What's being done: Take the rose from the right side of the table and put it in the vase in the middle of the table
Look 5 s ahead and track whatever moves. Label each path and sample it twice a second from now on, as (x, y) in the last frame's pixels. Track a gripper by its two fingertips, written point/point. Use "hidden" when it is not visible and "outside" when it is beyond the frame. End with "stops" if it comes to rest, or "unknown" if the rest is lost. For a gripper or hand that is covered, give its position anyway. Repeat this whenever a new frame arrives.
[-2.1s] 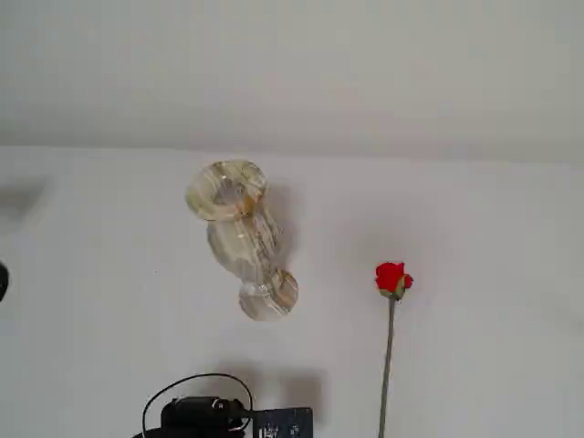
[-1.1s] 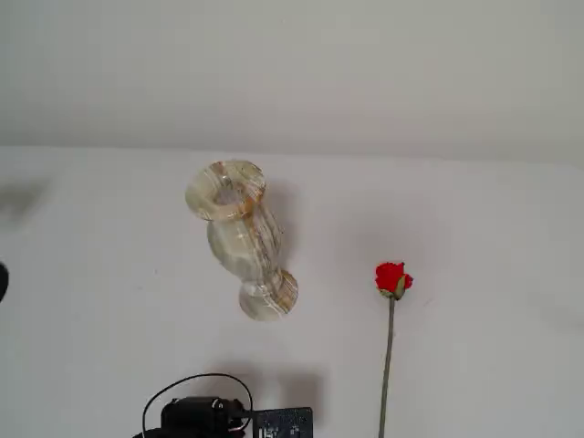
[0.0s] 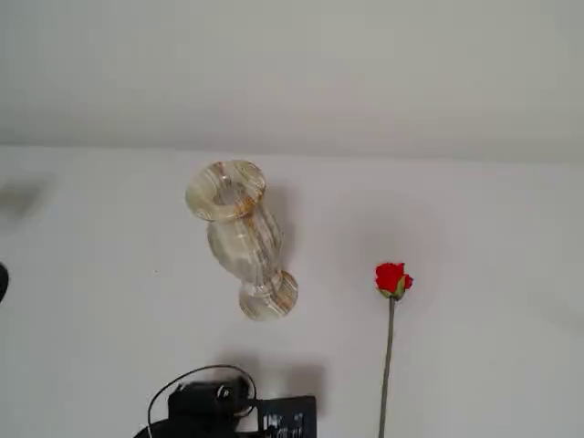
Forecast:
red rose: (390, 349) (390, 349) (390, 349) (388, 349) (379, 350) (370, 350) (373, 317) (376, 283) (320, 231) (249, 175) (178, 119)
black robot gripper: (238, 381)/(243, 386) (283, 283)/(289, 288) (367, 251)/(364, 258) (409, 291)/(380, 294) (385, 294)/(367, 297) (362, 297)/(353, 300) (365, 253)/(357, 257) (368, 209)/(361, 214) (312, 166)/(303, 171) (241, 122)/(229, 129) (170, 79)/(156, 86)

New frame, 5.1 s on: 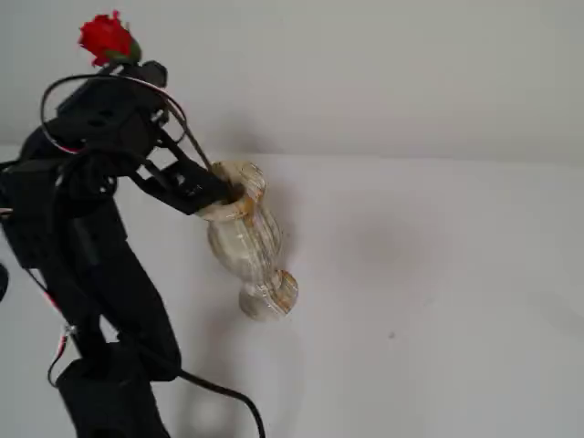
red rose: (164, 108) (220, 126) (234, 149) (229, 158) stops
black robot gripper: (156, 70)/(141, 78) (218, 85)/(212, 93) (238, 76)/(225, 111) (144, 97)/(142, 137) (34, 155)/(58, 179) (120, 246)/(136, 262) (207, 338)/(213, 345) (234, 368)/(238, 373) (241, 377)/(245, 382) stops

